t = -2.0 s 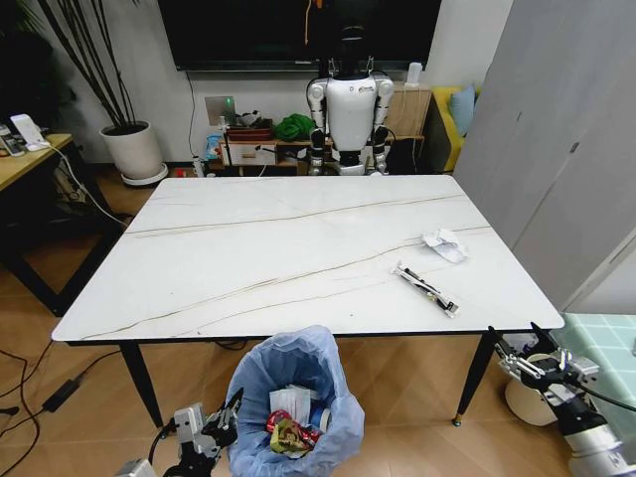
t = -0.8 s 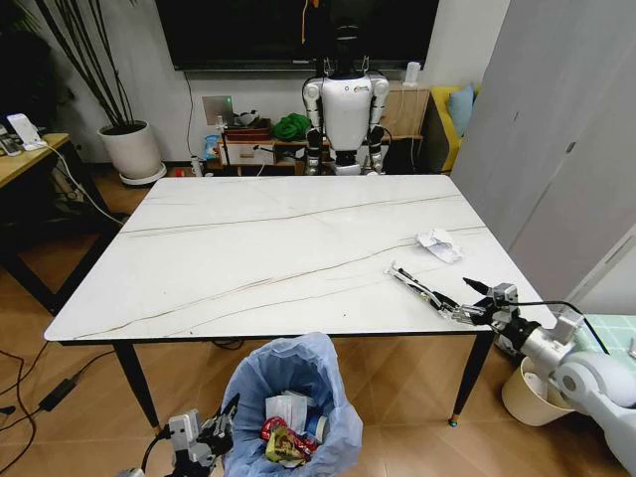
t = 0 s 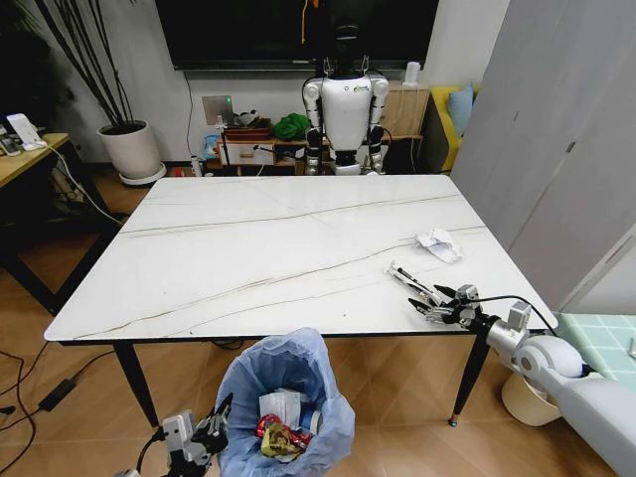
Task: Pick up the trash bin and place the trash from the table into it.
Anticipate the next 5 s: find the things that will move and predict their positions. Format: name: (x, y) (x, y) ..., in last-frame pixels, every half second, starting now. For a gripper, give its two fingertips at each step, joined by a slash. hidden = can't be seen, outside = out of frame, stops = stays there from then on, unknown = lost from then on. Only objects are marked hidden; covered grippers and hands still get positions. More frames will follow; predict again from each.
trash bin with blue liner: (285, 405) (285, 405) (285, 404) (291, 404) (303, 406) (301, 408) (312, 409) (323, 409) (326, 409) (316, 411) (304, 411)
long black and white wrapper: (419, 289) (417, 291) (416, 293) (406, 292) (381, 302) (336, 378) (342, 387) (347, 396) (340, 414) (332, 424) (321, 430)
robot's left gripper: (231, 398)/(232, 398) (229, 399)/(230, 399) (229, 396)/(229, 396) (238, 396)/(238, 396) (249, 394)/(249, 394) (246, 397)/(246, 397) (263, 401)/(263, 401) (275, 400)/(275, 400) (273, 399)/(273, 399) (261, 403)/(261, 403) (251, 404)/(251, 404)
robot's right gripper: (433, 287)/(412, 299) (424, 290)/(411, 298) (421, 292)/(419, 293) (430, 284)/(430, 284) (407, 306)/(407, 307) (367, 370)/(367, 371) (372, 384)/(372, 384) (370, 393)/(370, 393) (364, 369)/(372, 406) (408, 246)/(386, 277) (446, 231)/(418, 241)

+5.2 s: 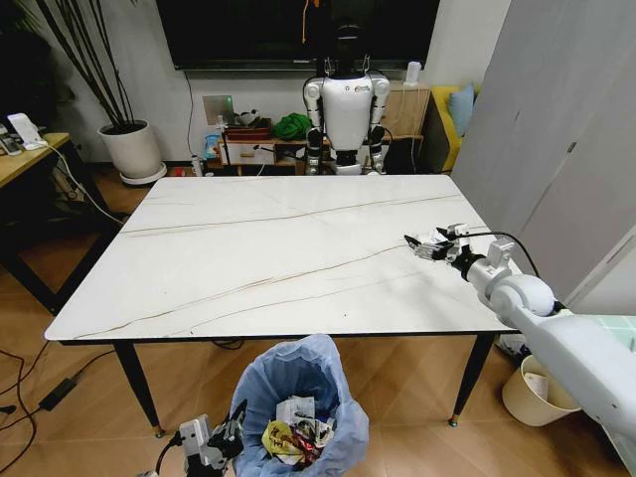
crumpled white paper: (440, 245) (436, 245) (438, 241) (442, 240) (442, 239) (445, 236) (449, 231) stops
robot's right gripper: (436, 229)/(409, 237) (430, 236)/(404, 242) (442, 234)/(415, 239) (450, 229)/(422, 233) (447, 234)/(423, 237) (441, 236)/(430, 238) (438, 236)/(437, 236) (439, 234)/(436, 234) (453, 222)/(434, 225) (461, 218)/(433, 222) (461, 222)/(433, 226)

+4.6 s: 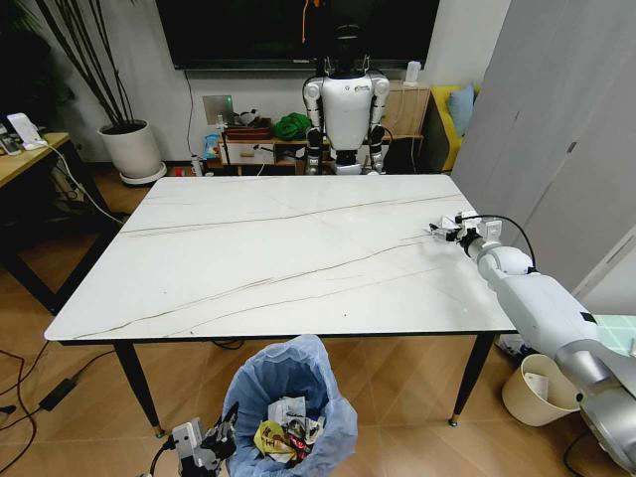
trash bin with blue liner: (290, 411) (286, 408) (285, 408) (285, 408) (292, 409) (298, 408) (302, 408) (302, 408) (298, 407) (295, 408) (291, 408)
crumpled white paper: (448, 231) (448, 231) (449, 229) (450, 227) (446, 223) (455, 225) (438, 265) (421, 289) stops
robot's left gripper: (237, 407)/(237, 407) (235, 404)/(235, 404) (233, 404)/(233, 404) (232, 403)/(233, 403) (238, 403)/(238, 403) (244, 402)/(244, 402) (254, 401)/(254, 401) (249, 401)/(249, 401) (248, 401)/(249, 401) (244, 401)/(244, 401) (239, 402)/(240, 402)
robot's right gripper: (461, 220)/(433, 223) (461, 223)/(433, 227) (453, 226)/(439, 228) (448, 228)/(447, 228) (445, 219)/(444, 219) (465, 191)/(465, 191) (446, 162)/(446, 162) (450, 199)/(446, 200) (462, 238)/(441, 245) (437, 271)/(408, 284) (428, 275)/(400, 287)

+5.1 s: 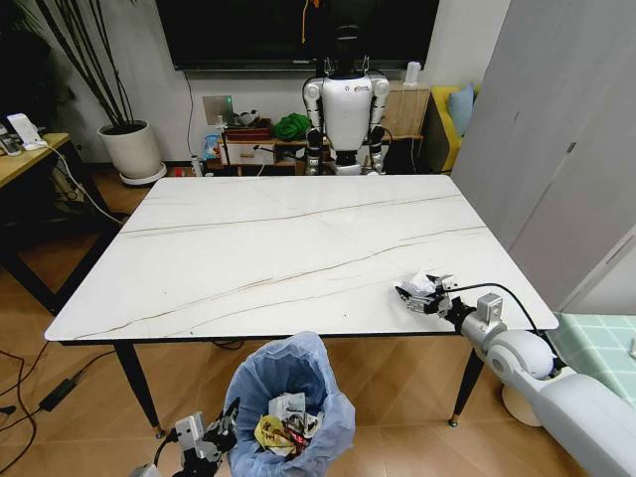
trash bin with blue liner: (290, 407) (289, 406) (291, 407) (303, 407) (315, 407) (314, 406) (312, 407) (299, 410) (286, 412) (271, 412) (256, 411)
long black and white wrapper: (306, 424) (306, 422) (308, 422) (318, 422) (329, 420) (327, 420) (325, 421) (314, 425) (303, 429) (289, 429) (275, 427)
crumpled white paper: (420, 288) (422, 288) (417, 287) (372, 283) (321, 328) (309, 358) (283, 412) (270, 411) (258, 410) (244, 408) (230, 405)
robot's left gripper: (238, 402)/(238, 402) (238, 401)/(238, 401) (239, 401)/(239, 401) (245, 403)/(246, 403) (266, 397)/(266, 397) (265, 396)/(265, 396) (262, 399)/(262, 399) (254, 404)/(254, 404) (233, 407)/(233, 407) (224, 404)/(224, 404) (209, 402)/(209, 402)
robot's right gripper: (425, 276)/(399, 287) (416, 278)/(405, 283) (412, 283)/(412, 283) (386, 256)/(385, 256) (307, 332)/(307, 333) (290, 365)/(290, 365) (292, 355)/(286, 373) (319, 317)/(303, 352) (476, 244)/(444, 258) (567, 320)/(525, 323) (573, 350)/(529, 350)

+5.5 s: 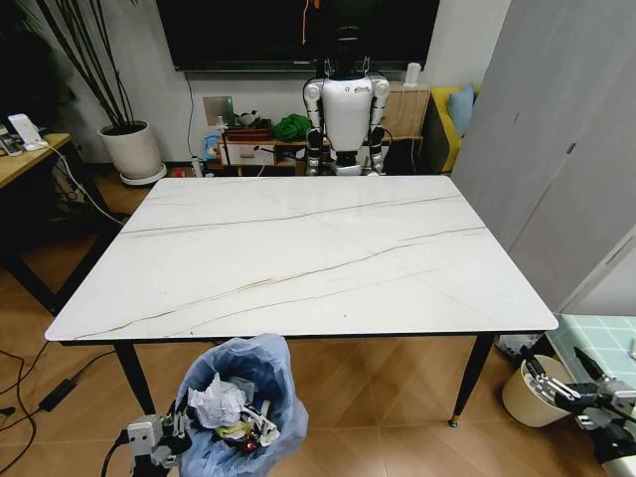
trash bin with blue liner: (241, 410) (256, 412) (265, 413) (264, 412) (263, 411) (262, 412) (262, 414) (261, 414) (259, 416) (256, 418) (252, 420)
long black and white wrapper: (260, 425) (275, 429) (283, 431) (282, 429) (281, 428) (280, 427) (280, 429) (279, 429) (277, 429) (274, 430) (270, 431)
crumpled white paper: (217, 402) (231, 409) (239, 411) (238, 409) (237, 409) (237, 410) (237, 414) (237, 414) (235, 417) (232, 419) (231, 421)
robot's left gripper: (190, 393)/(191, 393) (209, 402)/(209, 402) (213, 402)/(213, 402) (211, 401)/(212, 401) (211, 400)/(212, 400) (212, 403)/(212, 403) (212, 406)/(213, 406) (212, 407)/(212, 407) (210, 410)/(210, 410) (208, 412)/(208, 412) (206, 416)/(206, 415)

